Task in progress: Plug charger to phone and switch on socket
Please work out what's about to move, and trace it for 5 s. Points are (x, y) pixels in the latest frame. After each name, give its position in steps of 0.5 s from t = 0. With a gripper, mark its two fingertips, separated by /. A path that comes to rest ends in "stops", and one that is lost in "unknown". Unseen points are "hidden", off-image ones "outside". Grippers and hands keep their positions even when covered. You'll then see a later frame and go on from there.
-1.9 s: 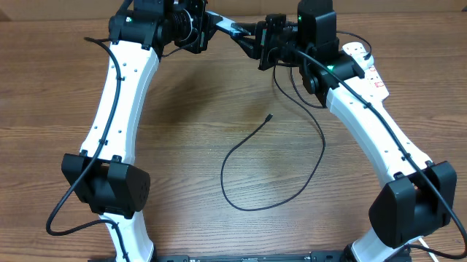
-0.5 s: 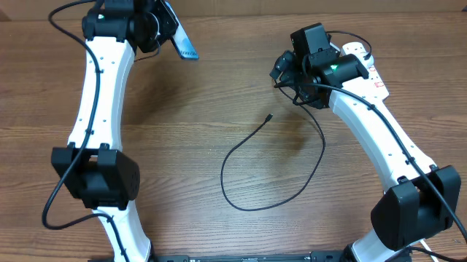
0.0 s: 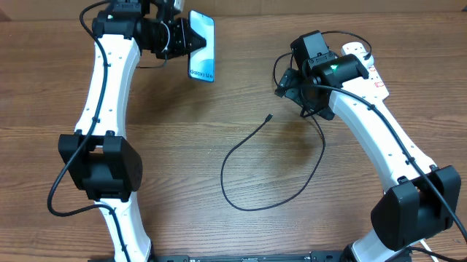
blue-screen smartphone: (201, 46) (189, 54) (203, 55) (201, 55) (198, 55) (196, 55) stops
robot's left gripper: (201, 44)/(201, 44) (192, 50)/(192, 50) (203, 52)/(203, 52) (197, 52)/(197, 52) stops
robot's right gripper: (286, 92)/(319, 107) (277, 95)/(294, 101) (263, 120)/(277, 124) (261, 118)/(272, 123) (266, 113)/(277, 118) (269, 121)/(279, 125) (266, 122)/(275, 126) (266, 123)/(274, 126) (270, 124)/(275, 126) (269, 125)/(273, 127) (270, 126)/(270, 126)

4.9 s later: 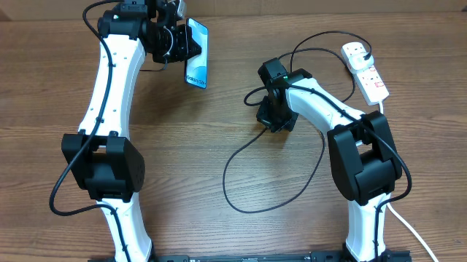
blue-screen smartphone: (196, 53) (201, 43) (205, 33) (208, 27) (209, 24) stops
black charger cable: (298, 118) (297, 116) (295, 114) (293, 111) (287, 108) (286, 106) stops
robot's left gripper: (197, 51)/(197, 51) (199, 48)/(199, 48) (211, 24)/(211, 24) (209, 22)/(209, 22) (209, 21)/(209, 21) stops
robot's right gripper: (270, 126)/(271, 126) (268, 121)/(268, 121) (242, 102)/(242, 102) (233, 91)/(233, 91) (211, 92)/(211, 92) (211, 84)/(211, 84) (216, 78)/(216, 78) (216, 78)/(216, 78) (213, 79)/(213, 79) stops

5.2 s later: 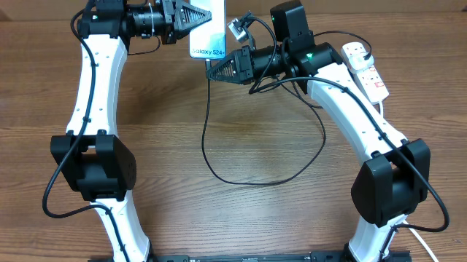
blue-screen smartphone: (207, 20) (205, 20) (204, 20) (205, 31) (207, 43) (231, 74) (228, 84) (233, 93) (232, 96) stops
black charger cable: (285, 103) (283, 102) (283, 102) (283, 104) (283, 107) (285, 116) (285, 119) stops
robot's left gripper: (209, 18)/(209, 18) (207, 17)/(207, 17) (206, 17)/(206, 17) (203, 19)/(203, 19) (208, 43)/(208, 43) (233, 71)/(233, 71) (231, 82)/(231, 82) (234, 92)/(235, 91) (232, 93)/(235, 92) (228, 94)/(233, 92) (221, 94)/(231, 92)
robot's right gripper: (210, 75)/(210, 75) (207, 72)/(207, 72) (206, 70)/(208, 71) (206, 73)/(219, 75) (213, 81)/(235, 82) (220, 80)/(245, 81) (233, 78)/(260, 81) (233, 78)/(260, 81) (233, 78)/(260, 81) (236, 79)/(264, 83) (244, 82)/(273, 85)

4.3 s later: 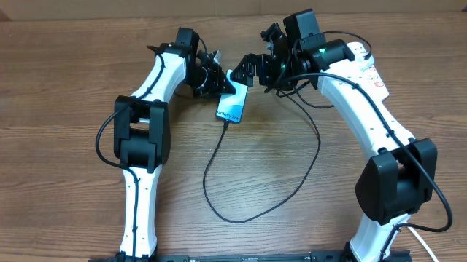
robot's left gripper: (228, 94)/(234, 92) (223, 95)/(231, 92) (214, 97)/(225, 95) (175, 40)/(207, 37) (169, 43)/(202, 41) stops
robot's right gripper: (234, 78)/(261, 81) (241, 81)/(270, 84) (254, 84)/(285, 87) (320, 44)/(349, 55) (370, 29)/(403, 44) (409, 22)/(424, 29) (382, 35)/(410, 49) (396, 51)/(426, 68) (390, 61)/(420, 77) (379, 67)/(408, 83) (376, 69)/(403, 84)

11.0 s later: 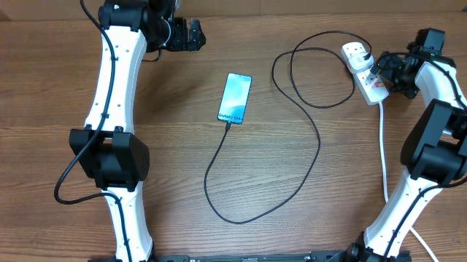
robot's right gripper: (372, 70)/(398, 87) (371, 71)/(396, 88) (379, 67)/(407, 85) (396, 59)/(428, 81) (390, 66)/(426, 89) (360, 106)/(399, 122) (356, 111)/(395, 127) (354, 111)/(392, 126) (340, 123)/(381, 123) (339, 136)/(379, 135) (337, 143)/(376, 140)

